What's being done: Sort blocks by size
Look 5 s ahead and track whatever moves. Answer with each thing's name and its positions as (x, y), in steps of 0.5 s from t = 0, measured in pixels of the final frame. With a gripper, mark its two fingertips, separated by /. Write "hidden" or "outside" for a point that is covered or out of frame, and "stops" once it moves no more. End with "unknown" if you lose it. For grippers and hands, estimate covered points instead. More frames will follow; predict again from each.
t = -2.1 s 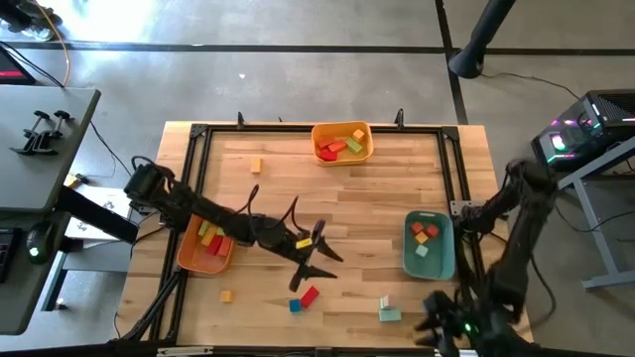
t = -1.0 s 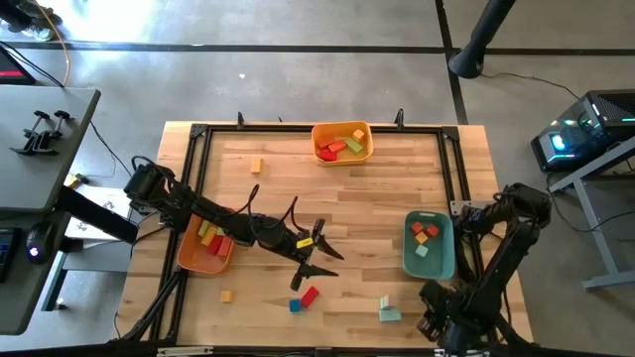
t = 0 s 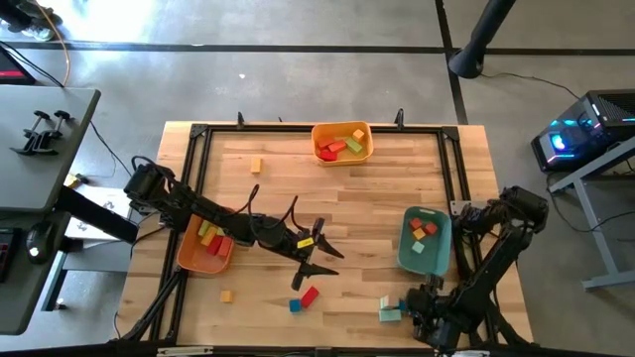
long blue block: (406, 305) (413, 301) (417, 295) (395, 283) (373, 266) (365, 261) (357, 255) (349, 247) (348, 250) (348, 253) (312, 229)
robot's left gripper: (344, 259)/(340, 274) (344, 259)/(340, 274) (344, 259)/(340, 273) (341, 271)/(335, 286) (346, 255)/(340, 275) (345, 258)/(338, 279) (347, 245)/(343, 267) (350, 234)/(350, 257) (358, 242)/(359, 264) (356, 249)/(356, 261) (325, 228)/(328, 235)
robot's right gripper: (409, 314)/(413, 299) (407, 314)/(409, 302) (426, 294)/(430, 287) (392, 284)/(397, 274) (370, 275)/(374, 267) (364, 276)/(365, 266) (354, 261)/(354, 251) (348, 254)/(347, 244) (348, 259)/(347, 248) (348, 258)/(347, 247) (341, 251)/(340, 235)

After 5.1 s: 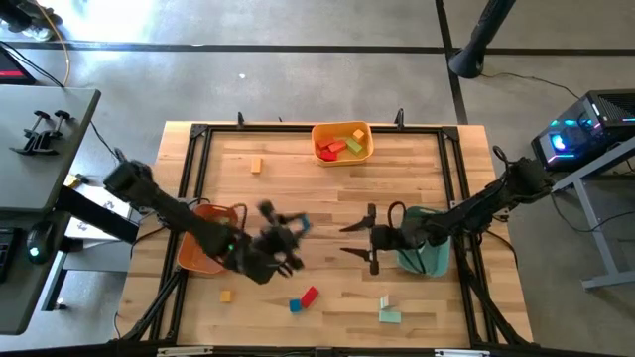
long blue block: (304, 223) hidden hidden hidden hidden hidden hidden hidden (206, 257) stops
robot's left gripper: (308, 214)/(312, 221) (214, 223)/(220, 227) (211, 229)/(218, 233) (205, 239)/(212, 242) (185, 253)/(194, 259) (195, 242)/(209, 251) (280, 256)/(284, 272) (316, 282)/(313, 302) (308, 299)/(306, 319) (304, 294)/(302, 318) (292, 289)/(293, 312)
robot's right gripper: (340, 248)/(340, 232) (340, 249)/(340, 232) (341, 251)/(340, 234) (341, 251)/(340, 235) (341, 251)/(340, 235) (341, 251)/(340, 235) (341, 252)/(341, 236) (347, 250)/(347, 234) (376, 245)/(377, 230) stops

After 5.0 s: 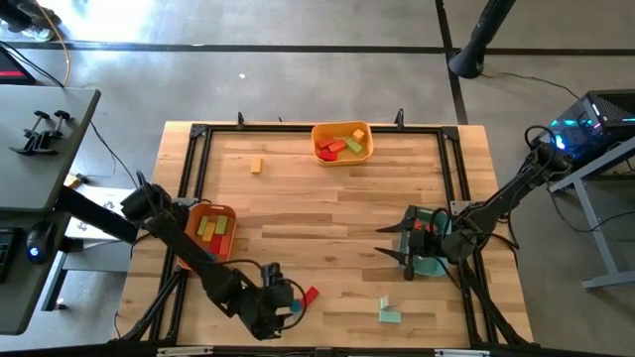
blue block: (295, 305) (295, 305) (303, 288) (324, 245) hidden hidden hidden hidden hidden (347, 156) (347, 156)
robot's left gripper: (292, 289)/(293, 312) (295, 292)/(295, 314) (296, 298)/(296, 311) (314, 269)/(315, 277) (341, 156)/(343, 163) (329, 139)/(330, 145) (326, 140)/(327, 147) (326, 138)/(328, 149) (346, 156)/(349, 168) (352, 198)/(353, 211) (322, 225)/(324, 240)
robot's right gripper: (375, 247)/(376, 232) (375, 248)/(376, 232) (375, 248)/(376, 232) (375, 248)/(376, 232) (375, 248)/(376, 232) (371, 241)/(373, 226) (372, 244)/(373, 229) (372, 245)/(373, 229) (373, 247)/(375, 232) (368, 254)/(371, 240) (356, 254)/(357, 239)

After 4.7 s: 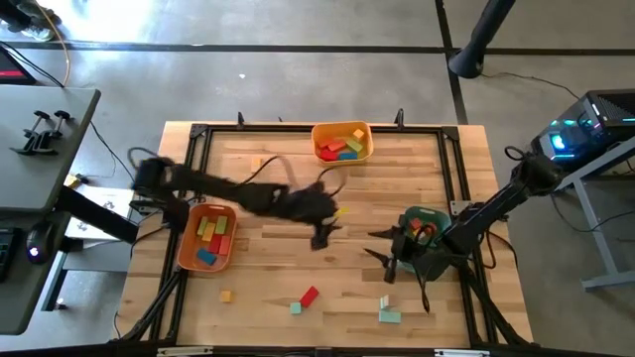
plain wooden block: (391, 300) (391, 300) (391, 300) (391, 300) (391, 300) (391, 300) hidden (344, 252) hidden hidden hidden
robot's left gripper: (341, 210)/(343, 224) (314, 231)/(317, 246) (311, 225)/(316, 239) (311, 227)/(316, 242) (311, 230)/(315, 244) (312, 233)/(316, 248) (312, 233)/(316, 248) (312, 236)/(316, 250) (313, 230)/(318, 244) stops
robot's right gripper: (364, 248)/(368, 235) (366, 281)/(362, 264) (391, 306)/(388, 288) (377, 305)/(374, 284) (389, 307)/(384, 283) (393, 315)/(389, 292) (382, 300)/(382, 291) (331, 227)/(332, 219) (337, 144)/(342, 139) (332, 148)/(339, 142) (347, 145)/(355, 137)

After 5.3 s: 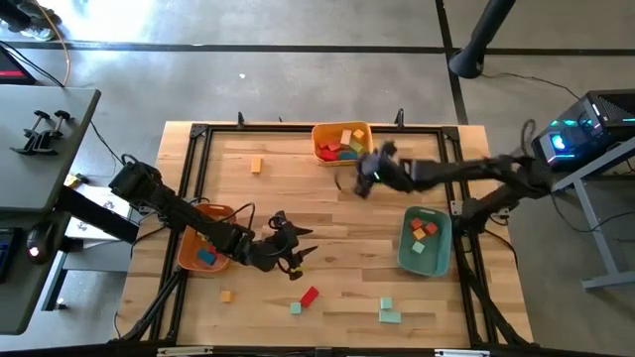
long mint green block: (390, 316) (390, 316) (390, 316) (390, 317) (387, 314) (381, 307) (375, 299) (367, 292) (356, 286) (357, 277) (354, 273)
mint green cube: (386, 303) (386, 303) (386, 303) (386, 303) (385, 302) (382, 297) (380, 293) (378, 291) hidden (378, 291) (378, 291)
robot's left gripper: (313, 232)/(318, 246) (315, 224)/(320, 238) (317, 222)/(322, 236) (318, 223)/(324, 236) (320, 221)/(325, 234) (320, 222)/(325, 235) (320, 222)/(326, 235) (336, 237)/(338, 251) (355, 266)/(353, 282) stops
robot's right gripper: (355, 166)/(362, 156) (371, 257)/(371, 242) (399, 313)/(395, 298) (397, 323)/(395, 309) (393, 325)/(393, 311) (391, 321)/(389, 311) (384, 317)/(382, 308) (363, 284)/(363, 275) (354, 288)/(353, 278) (362, 277)/(364, 268) (355, 276)/(356, 266)

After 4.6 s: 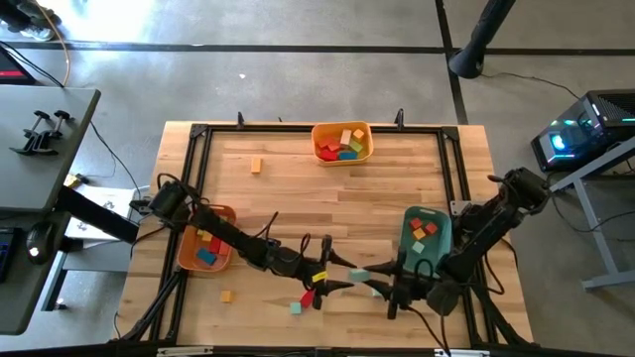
long mint green block: (359, 275) (352, 273) hidden hidden hidden hidden hidden hidden (224, 220) hidden hidden
robot's left gripper: (357, 270)/(354, 285) (357, 266)/(356, 282) (351, 263)/(350, 271) (259, 208)/(263, 214) (211, 223)/(216, 229) (206, 220)/(215, 227) (208, 206)/(219, 214) (275, 219)/(282, 231) (314, 248)/(318, 261) (334, 247)/(335, 260) (343, 234)/(345, 247)
robot's right gripper: (362, 278)/(364, 269) (355, 276)/(356, 266) (354, 281)/(354, 266) (354, 282)/(354, 268) (354, 283)/(354, 268) (355, 282)/(354, 267) (354, 281)/(354, 266) (355, 284)/(354, 269) (352, 282)/(351, 267) (368, 291)/(367, 276) (372, 311)/(366, 297)

